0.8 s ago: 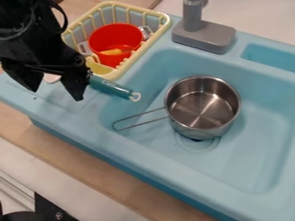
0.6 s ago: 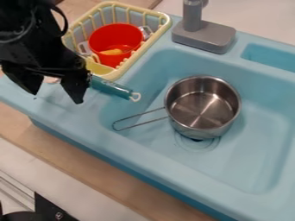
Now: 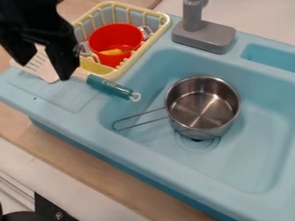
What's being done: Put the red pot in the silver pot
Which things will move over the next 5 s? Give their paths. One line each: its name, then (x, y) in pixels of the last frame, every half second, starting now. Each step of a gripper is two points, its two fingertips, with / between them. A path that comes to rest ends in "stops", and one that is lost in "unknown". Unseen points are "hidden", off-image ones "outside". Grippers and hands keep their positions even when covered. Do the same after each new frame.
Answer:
red pot with grey handles: (116, 44) (116, 44) (116, 44) (116, 44) (116, 44) (116, 44) (115, 44) (113, 43) (112, 42) (110, 42) (108, 40)
small yellow toy food: (112, 53) (112, 53) (112, 53) (112, 53) (112, 53) (112, 53) (109, 51) (106, 50) (103, 49) hidden hidden
black robot gripper: (23, 65)/(65, 79) (52, 30)/(80, 49) (81, 28)/(95, 42) (96, 30)/(104, 43) (101, 36)/(110, 49) (106, 41)/(115, 55) (108, 45)/(117, 57) (109, 47)/(117, 58) (110, 50)/(118, 59) (112, 52)/(118, 59) (115, 50)/(119, 54)

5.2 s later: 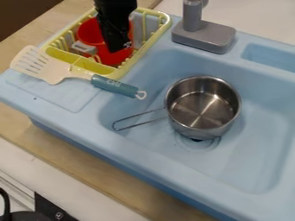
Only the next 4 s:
red pot with grey handles: (106, 39) (99, 24) (88, 20) (119, 33) (150, 46) (181, 58) (194, 70) (199, 79) (201, 84)
small yellow toy food: hidden hidden hidden hidden hidden (182, 70) (188, 78) (193, 87) (196, 92)
black robot gripper: (116, 46)/(120, 50) (110, 30)/(114, 34) (100, 26)/(104, 30) (131, 45)/(136, 50) (162, 64)/(167, 70) (193, 84)/(199, 91) (207, 97)/(213, 104) (214, 107)/(220, 114) (218, 112)/(224, 119)

